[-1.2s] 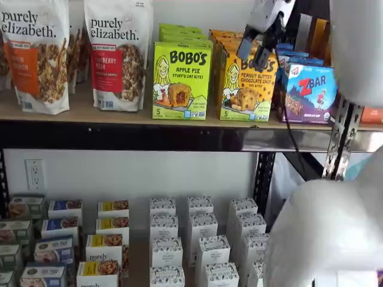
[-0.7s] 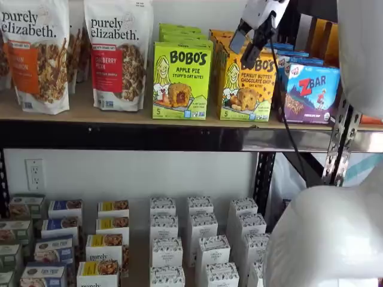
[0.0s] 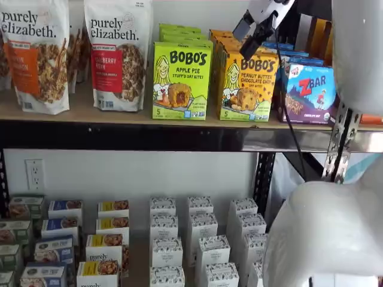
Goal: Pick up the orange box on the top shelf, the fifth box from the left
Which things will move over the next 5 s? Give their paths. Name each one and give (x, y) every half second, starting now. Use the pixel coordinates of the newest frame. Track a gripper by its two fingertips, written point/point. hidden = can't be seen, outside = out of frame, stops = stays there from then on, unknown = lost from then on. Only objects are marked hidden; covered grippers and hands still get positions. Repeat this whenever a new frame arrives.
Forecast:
robot gripper: (237, 38)/(245, 57) (243, 37)/(249, 59) (248, 46)/(254, 69) (250, 52)/(256, 75) (250, 55)/(257, 78) (251, 57)/(258, 81) (251, 58)/(258, 82) (251, 59)/(257, 82) (251, 61)/(257, 83) (251, 62)/(256, 83) (251, 65)/(255, 83)

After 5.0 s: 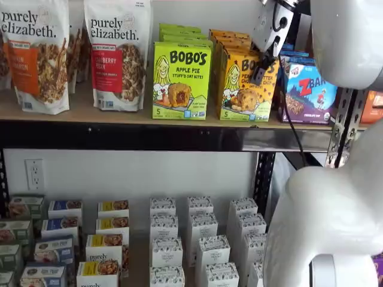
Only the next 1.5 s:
orange Bobo's oat bites box: (248, 85) (249, 84) (251, 82) (255, 80)
robot gripper: (251, 65)/(255, 83) (251, 67)/(254, 81) (253, 65)/(256, 79) (258, 62)/(261, 75)

